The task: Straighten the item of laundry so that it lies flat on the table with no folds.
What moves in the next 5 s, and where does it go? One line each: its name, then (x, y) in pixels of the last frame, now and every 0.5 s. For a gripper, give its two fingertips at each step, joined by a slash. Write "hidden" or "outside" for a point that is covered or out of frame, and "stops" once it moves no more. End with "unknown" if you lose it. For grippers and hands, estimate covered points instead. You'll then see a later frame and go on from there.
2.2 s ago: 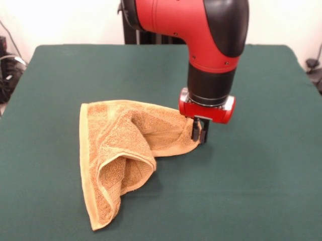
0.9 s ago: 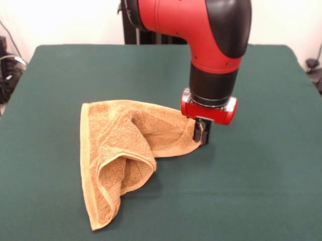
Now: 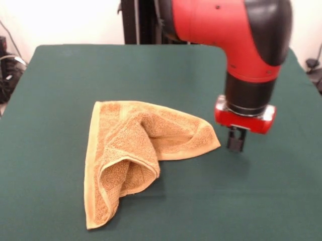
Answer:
gripper: (236, 150)/(236, 150) (263, 148)/(263, 148) (245, 146)/(245, 146) (232, 141)/(229, 140) (237, 141)/(218, 134) (237, 140)/(218, 133) (237, 140)/(218, 133) (237, 140)/(218, 133) (229, 138)/(210, 132) (212, 135)/(194, 128) (206, 133)/(196, 129)

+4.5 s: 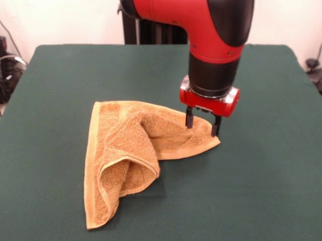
gripper: (212, 135)/(194, 128) (206, 133)/(196, 129) (201, 131)/(201, 131) (208, 134)/(193, 128) (210, 135)/(191, 128) (209, 136)/(191, 129) (207, 140)/(189, 133) (207, 140)/(189, 133) (207, 142)/(188, 135) (197, 141)/(196, 141) (196, 142)/(196, 142)

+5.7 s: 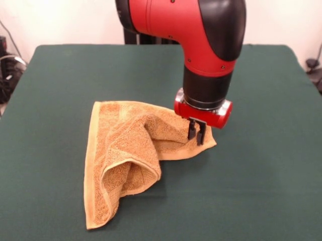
orange towel: (136, 149) (137, 149) (139, 150) (145, 152) (153, 156) (162, 161) (164, 161) (166, 162) (173, 163) (181, 164) (185, 165)
gripper: (196, 143)/(196, 143) (197, 143)/(197, 143) (202, 144)/(202, 144) (213, 145)/(213, 145) (230, 147)/(230, 147) (250, 148)/(250, 148) (252, 148)/(252, 148) (254, 148)/(254, 148) (264, 148)/(264, 148) (276, 148)/(276, 148) (282, 152)/(282, 152)

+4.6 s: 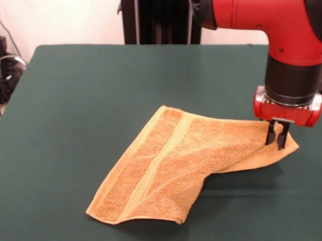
orange towel: (182, 164) (185, 165) (188, 167) stops
gripper: (277, 148)/(277, 148) (282, 152)/(282, 152) (288, 154)/(277, 151) (295, 155)/(271, 149) (292, 153)/(267, 147) (275, 145)/(251, 138) (250, 144)/(225, 136) (228, 138)/(205, 130) (200, 130)/(179, 123) (174, 126)/(154, 119) (171, 125)/(151, 120)

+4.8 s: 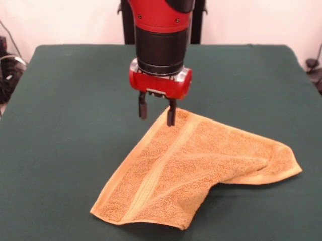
gripper: (167, 124)/(148, 118) (180, 126)/(160, 122) (195, 126)/(174, 123) (199, 127)/(178, 125) (198, 128)/(177, 127) (199, 124)/(178, 123) (201, 121)/(180, 121) (202, 120)/(180, 121) (199, 116)/(178, 120) (192, 116)/(171, 121) (191, 117)/(170, 121)

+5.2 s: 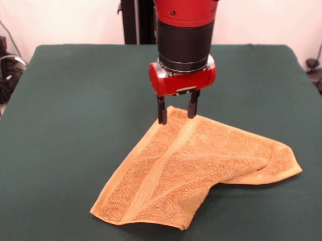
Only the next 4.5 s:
gripper: (191, 117)/(170, 121) (193, 118)/(173, 123) (194, 118)/(173, 123) (187, 118)/(166, 122) (185, 117)/(164, 121) (178, 115)/(157, 119) (169, 115)/(148, 118) (169, 115)/(148, 117) (171, 115)/(150, 118) (176, 115)/(155, 118)

